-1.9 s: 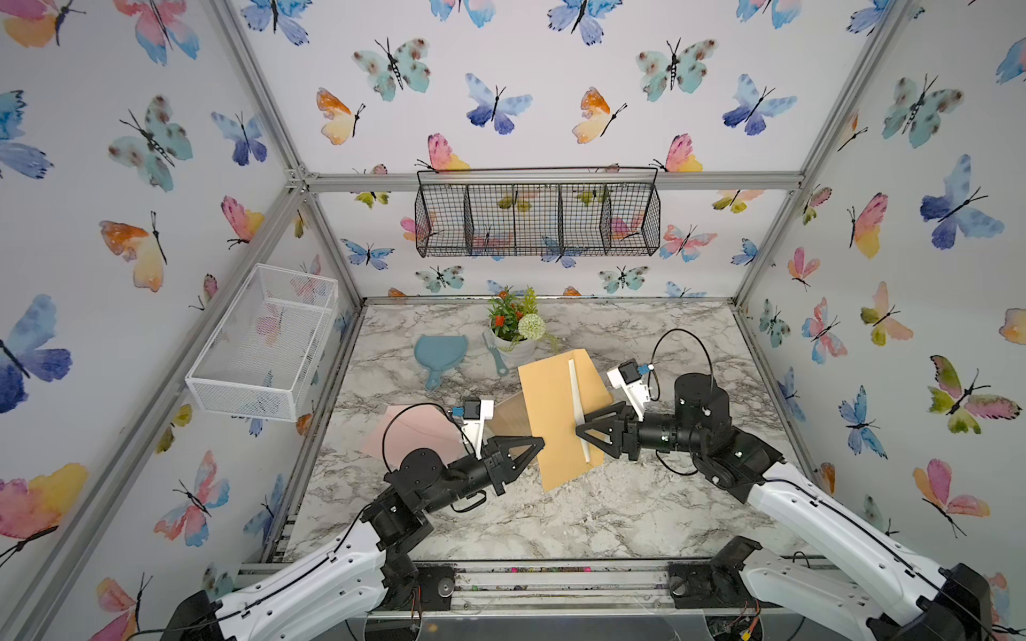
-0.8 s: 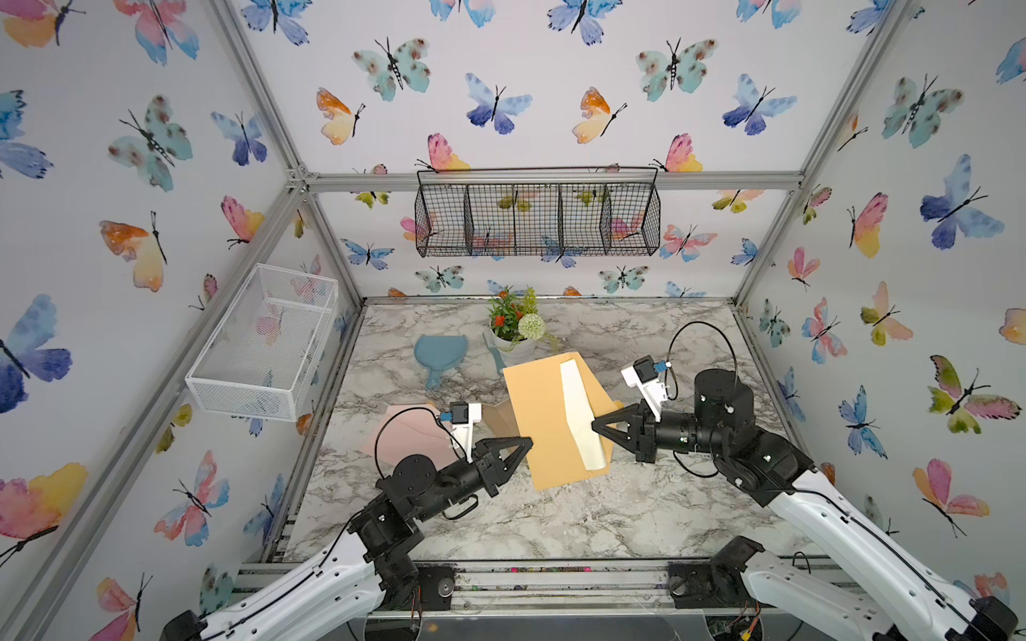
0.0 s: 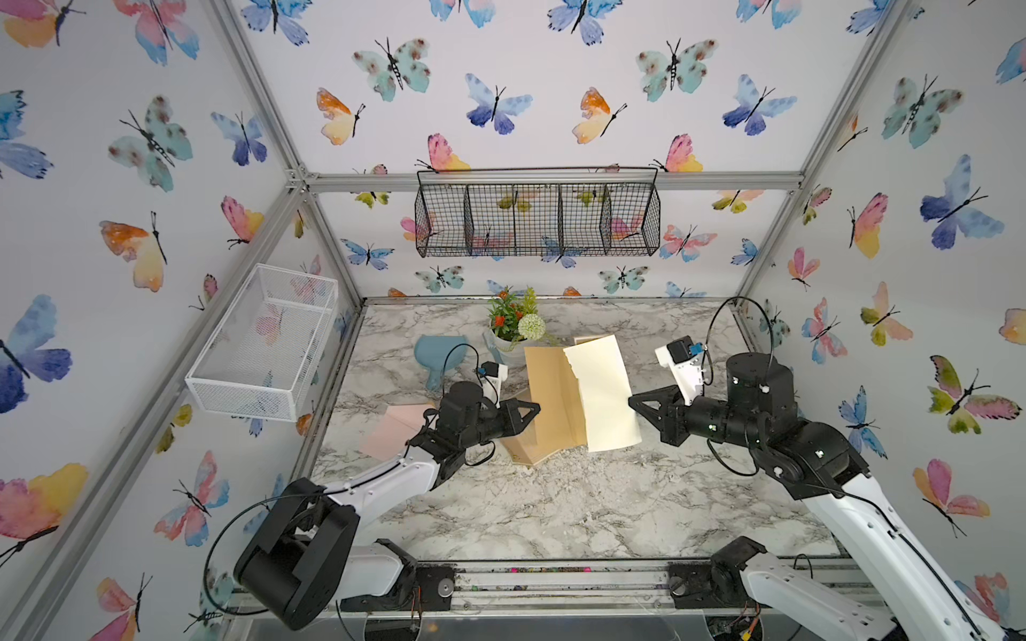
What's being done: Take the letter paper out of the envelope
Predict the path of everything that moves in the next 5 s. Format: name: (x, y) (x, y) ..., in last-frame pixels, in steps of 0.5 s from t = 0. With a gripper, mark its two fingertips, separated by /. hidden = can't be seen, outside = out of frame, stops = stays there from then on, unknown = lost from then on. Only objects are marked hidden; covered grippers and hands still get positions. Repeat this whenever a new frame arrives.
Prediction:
tan envelope: (556, 399) (577, 414) (591, 421) stops
cream letter paper: (603, 393) (602, 405) (597, 413) (590, 413) (582, 413) (573, 415) (565, 420) (560, 407) (558, 401) (563, 408) (573, 414)
robot's left gripper: (538, 408)/(539, 408) (569, 410)/(580, 406) (573, 408)/(581, 407) (556, 419)/(561, 425) (541, 420)/(545, 427) (543, 420)/(547, 424) (547, 420)/(547, 420) (542, 407)/(542, 407) (535, 413)/(536, 413) (536, 414)/(537, 414) (546, 421)/(546, 421)
robot's right gripper: (630, 400)/(630, 400) (630, 401)/(630, 401) (627, 418)/(627, 418) (619, 417)/(619, 416) (614, 415)/(614, 415) (602, 418)/(602, 418) (595, 423)/(595, 423) (599, 423)/(611, 409) (602, 412)/(625, 401) (589, 415)/(610, 406) (583, 410)/(593, 406)

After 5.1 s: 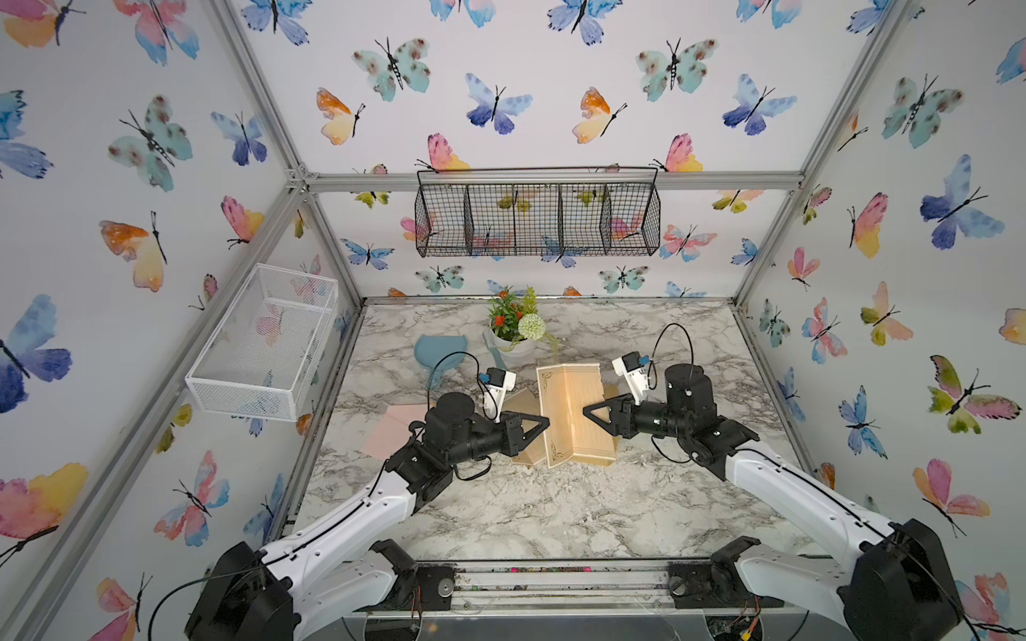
cream letter paper: (575, 415) (579, 417) (584, 420) (630, 392) (662, 372) (662, 379) (659, 385) stops
robot's left gripper: (547, 421)/(547, 421) (542, 424)/(543, 424) (534, 425)/(535, 425) (518, 422)/(535, 424) (505, 437)/(522, 438) (498, 447)/(514, 448) (498, 448)/(514, 449) (498, 448)/(514, 449) (431, 400)/(469, 393) (441, 402)/(469, 392) (412, 403)/(449, 395)
robot's right gripper: (583, 410)/(591, 407) (598, 411)/(598, 411) (609, 413)/(609, 413) (641, 396)/(641, 396) (683, 371)/(683, 371) (683, 384)/(683, 384) (676, 385)/(684, 394) (685, 367)/(702, 381) (705, 353)/(735, 360) (673, 340)/(673, 340) (667, 368)/(697, 370)

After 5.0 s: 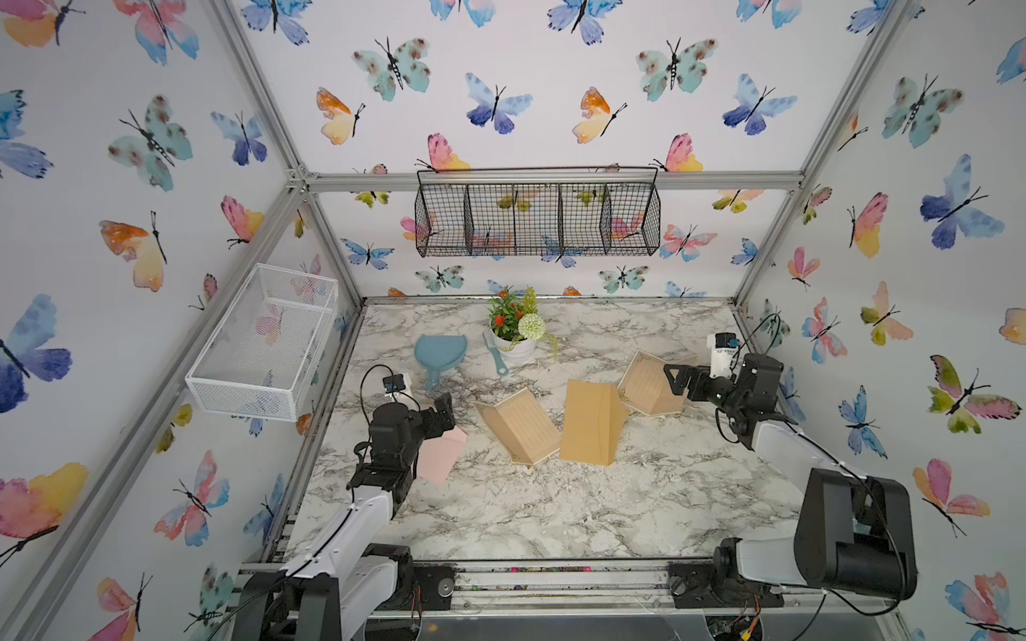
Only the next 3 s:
robot's right gripper: (667, 368)/(697, 370) (668, 399)/(703, 399) (664, 390)/(701, 388) (676, 389)/(715, 392) (671, 388)/(710, 388) stops

